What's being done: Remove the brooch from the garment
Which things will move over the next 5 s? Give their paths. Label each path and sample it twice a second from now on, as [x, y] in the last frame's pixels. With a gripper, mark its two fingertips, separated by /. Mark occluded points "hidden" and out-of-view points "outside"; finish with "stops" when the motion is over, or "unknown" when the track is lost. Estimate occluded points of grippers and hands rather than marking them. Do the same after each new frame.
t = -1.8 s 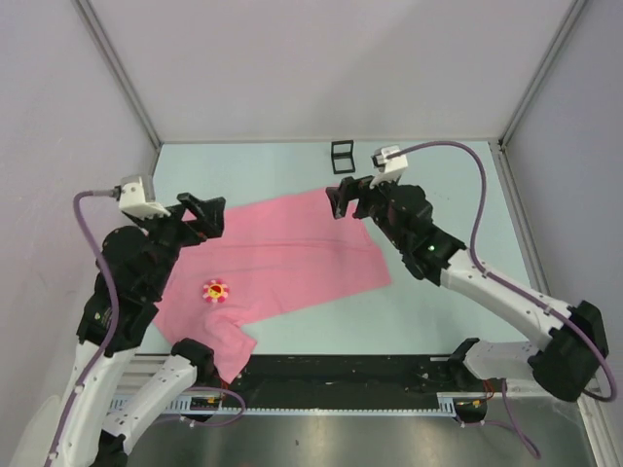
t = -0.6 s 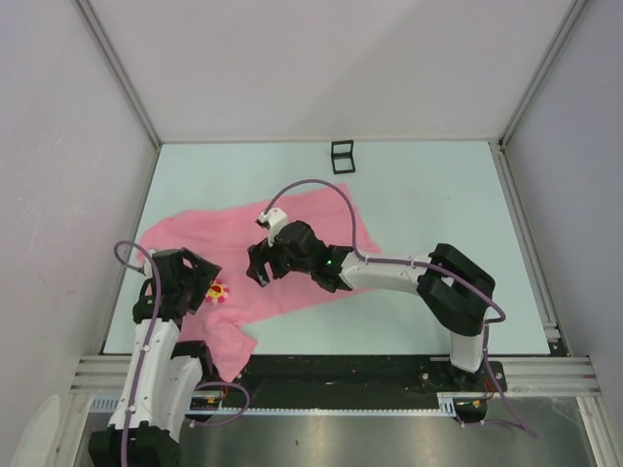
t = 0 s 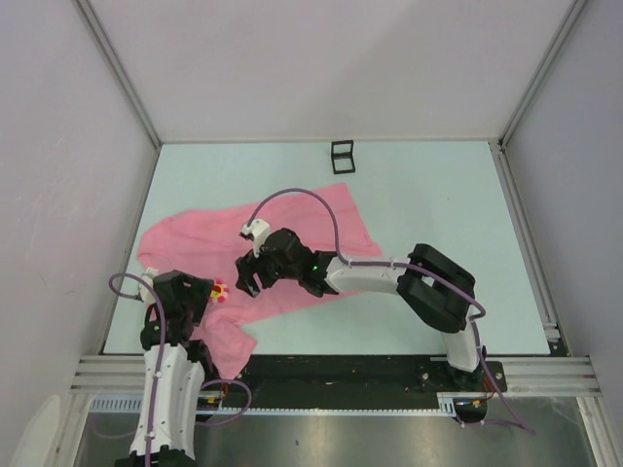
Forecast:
robot's left gripper: [202, 305]/[210, 282] [204, 298]/[208, 286] [207, 293]/[207, 293] [208, 292]/[208, 292] [211, 287]/[211, 287] [211, 287]/[211, 287] [206, 290]/[210, 281] [202, 297]/[211, 279] [206, 288]/[208, 285] stops
robot's right gripper: [238, 284]/[255, 267] [236, 283]/[253, 266] [233, 287]/[249, 267] [222, 300]/[232, 282] [218, 302]/[226, 286] [219, 299]/[223, 291] [224, 291]/[226, 287] [224, 294]/[231, 284] [223, 296]/[232, 281] [214, 300]/[221, 284] [215, 292]/[218, 285]

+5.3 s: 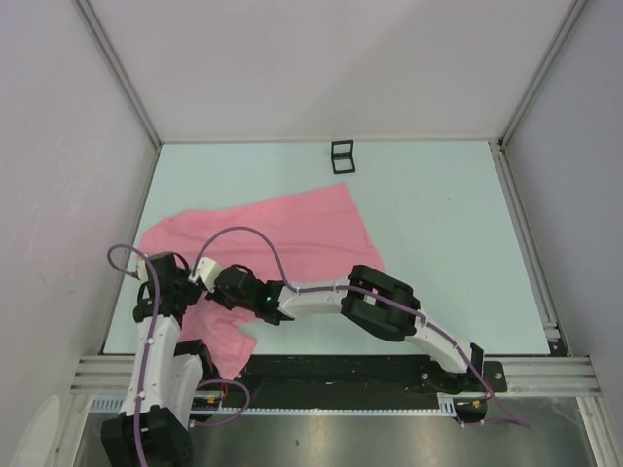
flower brooch: [210, 287] [213, 286] [220, 279] [226, 274] stops
robot's left gripper: [204, 282]/[205, 281] [198, 283]/[202, 275] [204, 284]/[206, 280] [209, 286]/[210, 286] [212, 291]/[212, 291] [210, 280]/[212, 278] [213, 272]/[214, 270] [214, 280]/[214, 279] [211, 278]/[213, 272] stops
robot's right gripper: [215, 288]/[215, 288] [217, 288]/[217, 288] [236, 275]/[236, 275] [229, 280]/[238, 274] [229, 281]/[240, 274] [223, 275]/[232, 270] [226, 276]/[232, 273] stops

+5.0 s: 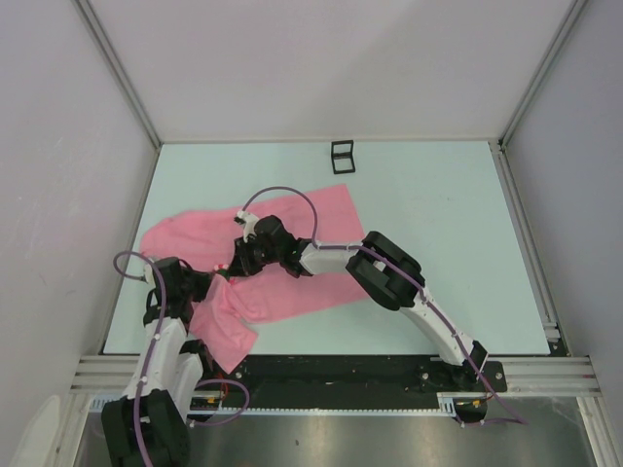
robot's left gripper: [211, 274]/[211, 274] [211, 273]/[211, 273] [212, 274]/[212, 274] [210, 271]/[210, 271] [212, 272]/[212, 272] [213, 274]/[213, 274] [207, 269]/[210, 263] [209, 272]/[210, 268] [211, 280]/[211, 280] [212, 287]/[212, 286] [215, 284]/[217, 273]

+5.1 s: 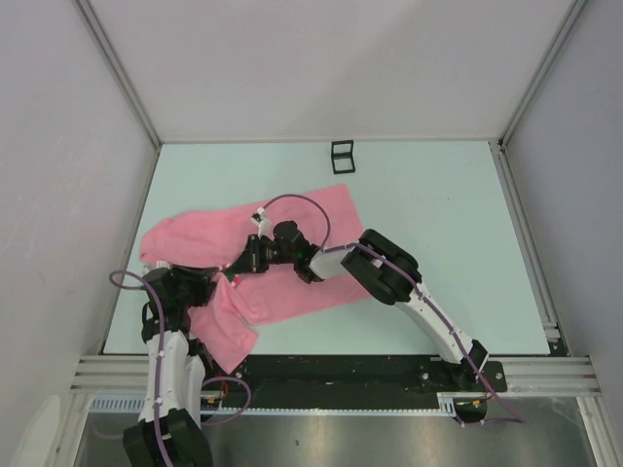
robot's left gripper: [214, 282]/[216, 269] [215, 287]/[217, 273] [218, 294]/[219, 291] [209, 281]/[213, 269] [210, 275]/[212, 268] [208, 275]/[209, 270] [206, 280]/[206, 279] [208, 280]/[210, 269] [203, 264]/[203, 264] [210, 275]/[210, 275] [211, 278]/[211, 278]
robot's right gripper: [229, 271]/[229, 271] [224, 271]/[224, 271] [224, 271]/[226, 271] [223, 256]/[235, 250] [222, 273]/[229, 267] [221, 270]/[221, 270] [228, 269]/[228, 269] [227, 268]/[227, 268] [225, 268]/[225, 268] stops

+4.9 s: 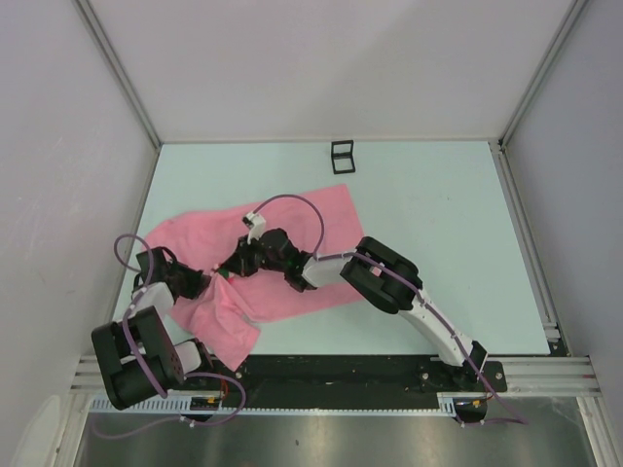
robot's left gripper: [211, 278]/[211, 278] [212, 279]/[212, 279] [213, 279]/[213, 279] [213, 279]/[213, 279] [213, 281]/[213, 281] [216, 274]/[217, 271] [215, 270]/[217, 267] stops

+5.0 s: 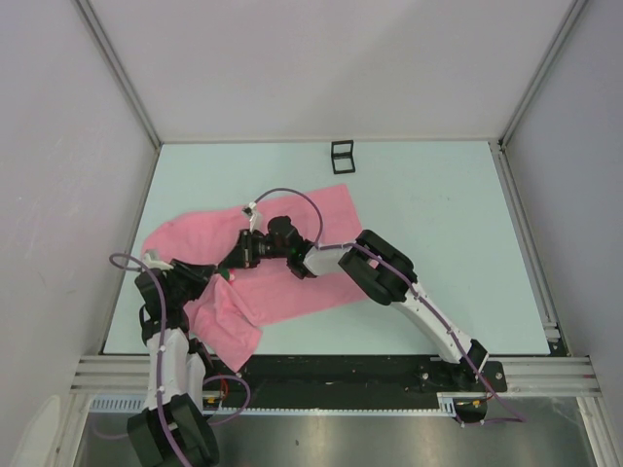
flower brooch: [225, 274] [226, 275] [227, 277] [228, 277] [228, 277] [227, 278] [225, 281] [227, 282] [227, 280] [232, 280] [256, 265]
robot's left gripper: [210, 270]/[213, 266] [211, 274]/[213, 269] [212, 276]/[214, 272] [214, 278]/[216, 274] [214, 276]/[215, 273] [215, 275]/[215, 275] [213, 274]/[213, 274] [205, 283]/[209, 275] [201, 286]/[201, 285] [195, 288]/[195, 288] [191, 278]/[195, 270]
robot's right gripper: [219, 267]/[219, 267] [221, 267]/[221, 267] [222, 270]/[222, 270] [222, 270]/[222, 270] [222, 270]/[222, 270] [221, 272]/[221, 272] [219, 273]/[219, 273] [223, 274]/[223, 274] [222, 270]/[222, 270] [228, 271]/[228, 271] [246, 257]/[246, 257]

